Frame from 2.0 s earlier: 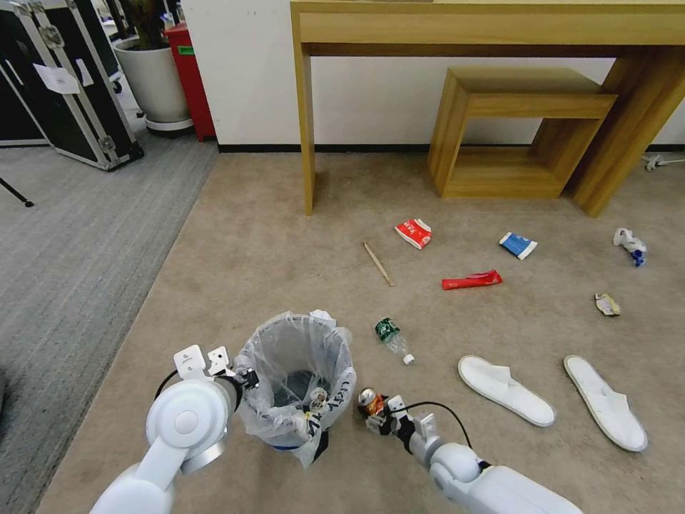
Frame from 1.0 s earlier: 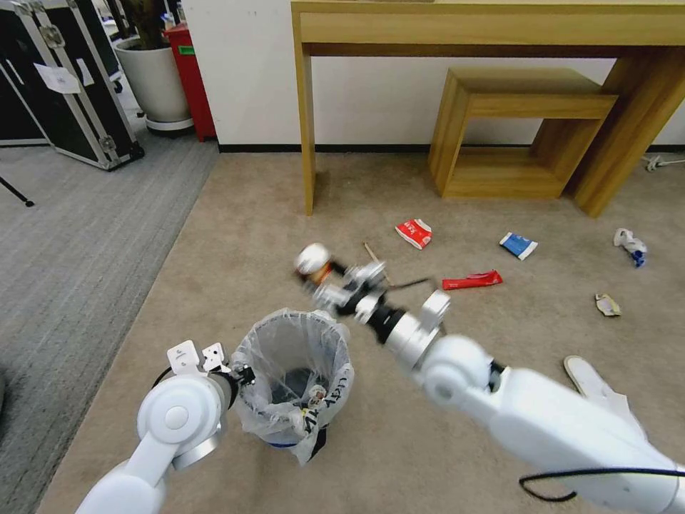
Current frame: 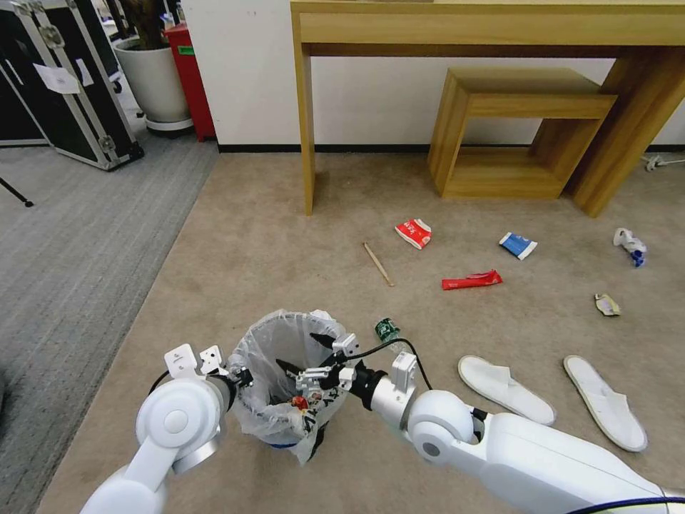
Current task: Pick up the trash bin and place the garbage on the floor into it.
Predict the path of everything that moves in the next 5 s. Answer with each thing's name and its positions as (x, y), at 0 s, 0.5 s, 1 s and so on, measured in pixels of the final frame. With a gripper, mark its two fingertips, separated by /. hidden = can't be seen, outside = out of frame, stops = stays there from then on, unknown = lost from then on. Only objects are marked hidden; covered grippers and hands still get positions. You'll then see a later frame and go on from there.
trash bin with plastic liner: (289, 383) (289, 384) (291, 385) (296, 388) (298, 390) (293, 410) (290, 413) (287, 415) stops
orange drink can: (300, 405) (297, 405) (300, 406) (303, 408) (304, 411) (299, 429) (297, 432) (294, 434) stops
plastic bottle with green label: (394, 339) hidden (394, 339) (394, 339) (394, 339) (394, 340) (394, 341) (394, 341) (395, 341) (400, 341) (409, 343)
crumpled white tissue: (322, 320) (322, 320) (322, 320) (322, 320) (322, 320) (322, 320) (322, 320) (322, 320) (323, 320) (329, 322) (337, 323)
robot's left gripper: (245, 377)/(245, 377) (243, 377)/(243, 377) (246, 378)/(246, 378) (249, 379)/(250, 379) (252, 379)/(252, 379) (246, 399)/(246, 399) (243, 403)/(243, 403) (238, 404)/(239, 404) stops
robot's right gripper: (312, 336)/(278, 362) (351, 270)/(315, 285) (437, 279)/(400, 286) (468, 301)/(429, 301) (499, 326)/(454, 321) (511, 343)/(463, 335) (502, 348)/(454, 343) (492, 346)/(445, 344) (480, 345)/(434, 343) (473, 342)/(428, 342) (472, 338)/(427, 337)

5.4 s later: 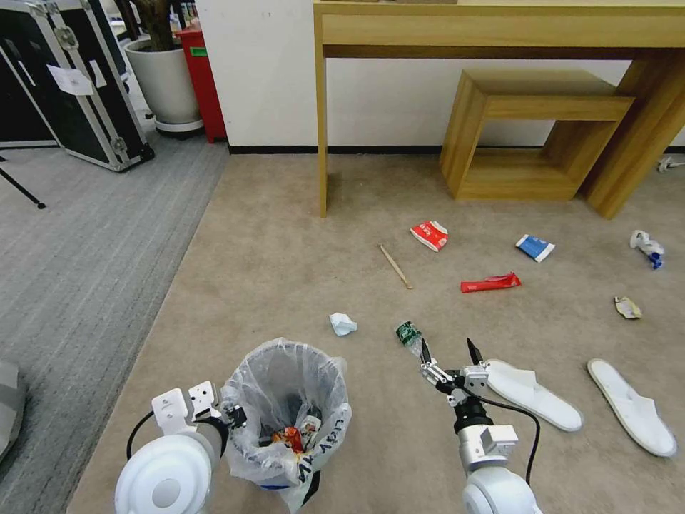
trash bin with plastic liner: (287, 421) (287, 421) (281, 420) (280, 423) (278, 421) (267, 422) (264, 417) (263, 413) (265, 416) (268, 421) (271, 423)
orange drink can: (293, 440) (293, 440) (289, 440) (286, 443) (284, 441) (274, 442) (273, 438) (272, 433) (274, 436) (275, 441) (277, 442)
plastic bottle with green label: (415, 344) (424, 379) (424, 379) (425, 387) (430, 413) stops
crumpled white tissue: (342, 323) (344, 356) (344, 356) (344, 362) (345, 385) stops
robot's left gripper: (237, 410)/(237, 410) (236, 412)/(236, 412) (231, 412)/(231, 412) (229, 414)/(229, 414) (229, 413)/(229, 413) (216, 414)/(216, 414) (208, 412)/(208, 412) (211, 405)/(211, 405) (216, 408)/(216, 408) (218, 414)/(219, 414) (220, 413)/(221, 413)
robot's right gripper: (469, 341)/(424, 341) (472, 340)/(427, 340) (479, 331)/(432, 331) (474, 334)/(428, 335) (472, 334)/(426, 335) (477, 328)/(432, 331) (479, 333)/(438, 337) (462, 343)/(425, 352) (464, 390)/(431, 406) (459, 396)/(426, 412) (450, 399)/(419, 414)

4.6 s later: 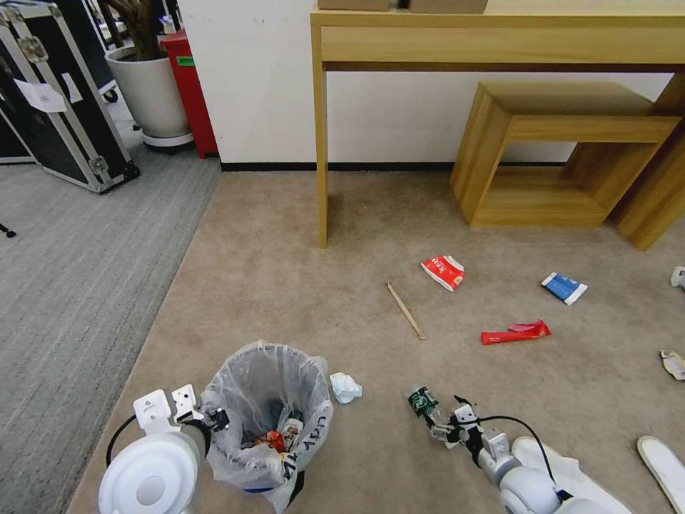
trash bin with plastic liner: (269, 422) (271, 423) (273, 424) (276, 420) (273, 421) (271, 417) (268, 413) (267, 409) (267, 408) (261, 405) (258, 405)
orange drink can: (275, 442) (277, 442) (277, 443) (280, 439) (279, 439) (278, 436) (277, 432) (276, 428) (273, 425) (267, 421) (262, 422)
plastic bottle with green label: (431, 415) (434, 415) (432, 414) (429, 414) (431, 386) (387, 375) (332, 369) (287, 370) (284, 400) (281, 404) (277, 406)
robot's left gripper: (218, 414)/(219, 414) (221, 414)/(221, 413) (223, 414)/(224, 414) (228, 411)/(228, 411) (225, 409)/(226, 409) (225, 406)/(225, 406) (221, 405)/(221, 405) (220, 401)/(220, 401) (221, 400)/(221, 400) (215, 398)/(215, 398) (209, 398)/(209, 397)
robot's right gripper: (457, 397)/(425, 413) (449, 400)/(417, 416) (440, 404)/(409, 419) (438, 404)/(412, 416) (435, 387)/(422, 392) (378, 289)/(369, 294) (295, 337)/(288, 345) (278, 354)/(270, 363) (289, 352)/(265, 381) (316, 277)/(283, 300) (346, 298)/(320, 319)

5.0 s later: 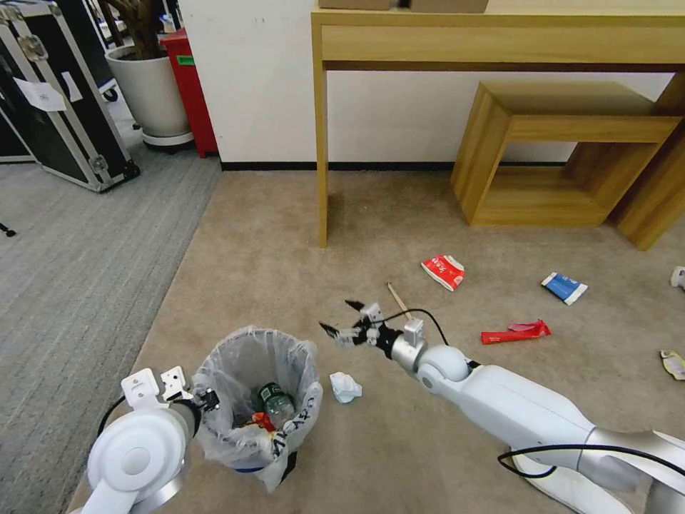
orange drink can: (262, 422) (264, 426) (267, 427) (269, 426) (271, 425) (273, 424) (272, 425) (272, 425) (273, 423) (275, 417) (273, 414)
crumpled white tissue: (346, 388) (346, 388) (346, 388) (346, 388) (347, 387) (349, 386) (349, 384) (351, 376) (358, 339) (357, 261) (316, 281)
robot's left gripper: (209, 398)/(209, 397) (212, 401)/(212, 401) (214, 403)/(215, 403) (217, 402)/(217, 402) (218, 402)/(219, 402) (220, 400)/(221, 400) (220, 402)/(220, 402) (219, 401)/(220, 400) (221, 399)/(222, 399) (221, 393)/(222, 393) (220, 388)/(220, 388)
robot's right gripper: (346, 298)/(320, 319) (349, 345)/(329, 373) (331, 362)/(310, 391) (333, 372)/(313, 401) (338, 373)/(318, 402) (345, 374)/(327, 399) (341, 377)/(333, 387) (338, 380)/(338, 380) (352, 347)/(352, 347) (369, 253)/(369, 253) (280, 276)/(280, 276)

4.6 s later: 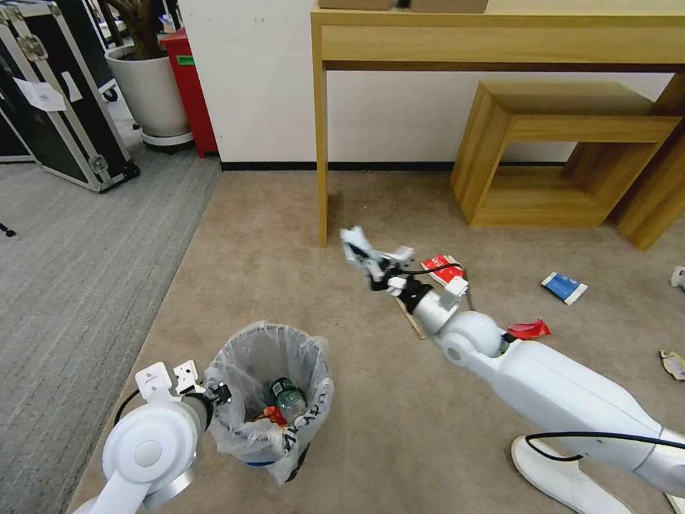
crumpled white tissue: (356, 245) (306, 289) (272, 333) (266, 363) (266, 366) (269, 359) (273, 345) (268, 346) (268, 344) (269, 368) (270, 392)
robot's right gripper: (362, 246)/(361, 246) (275, 283)/(274, 283) (267, 341)/(266, 341) (259, 366)/(253, 375) (261, 357)/(242, 387) (265, 355)/(238, 396) (271, 338)/(242, 375) (267, 339)/(234, 370) (269, 342)/(233, 371) (265, 344)/(228, 372) (279, 352)/(240, 379)

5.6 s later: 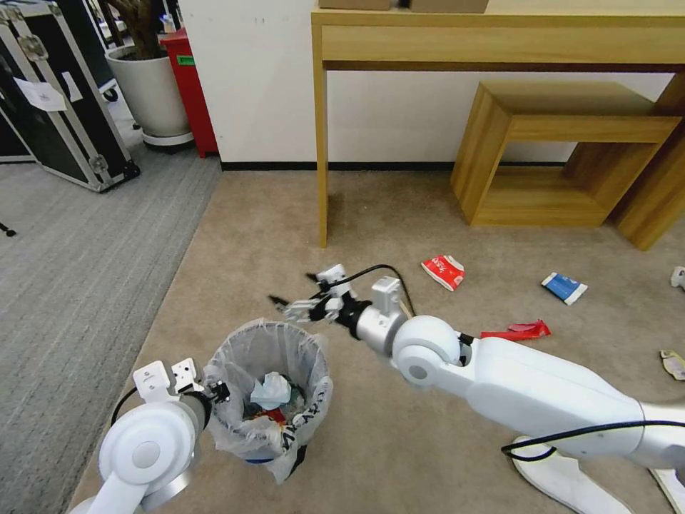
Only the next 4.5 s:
trash bin with plastic liner: (269, 397) (271, 396) (273, 396) (278, 395) (288, 394) (293, 396) stops
orange drink can: (275, 415) (277, 414) (278, 413) (283, 412) (290, 411) (295, 413) stops
plastic bottle with green label: (289, 397) (291, 396) (292, 395) (296, 394) (305, 393) (310, 394) stops
crumpled white tissue: (271, 391) (272, 389) (274, 387) (279, 385) (288, 384) stops
robot's left gripper: (221, 388)/(221, 388) (228, 378)/(229, 377) (226, 381)/(226, 381) (227, 383)/(227, 383) (241, 381)/(241, 380) stops
robot's right gripper: (309, 273)/(272, 294) (370, 262)/(334, 279) (404, 289)/(368, 302) (431, 300)/(395, 315) (495, 306)/(450, 317) (529, 306)/(479, 316) (529, 310)/(479, 320) (526, 312)/(476, 322) (529, 310)/(479, 319) (531, 309)/(479, 317)

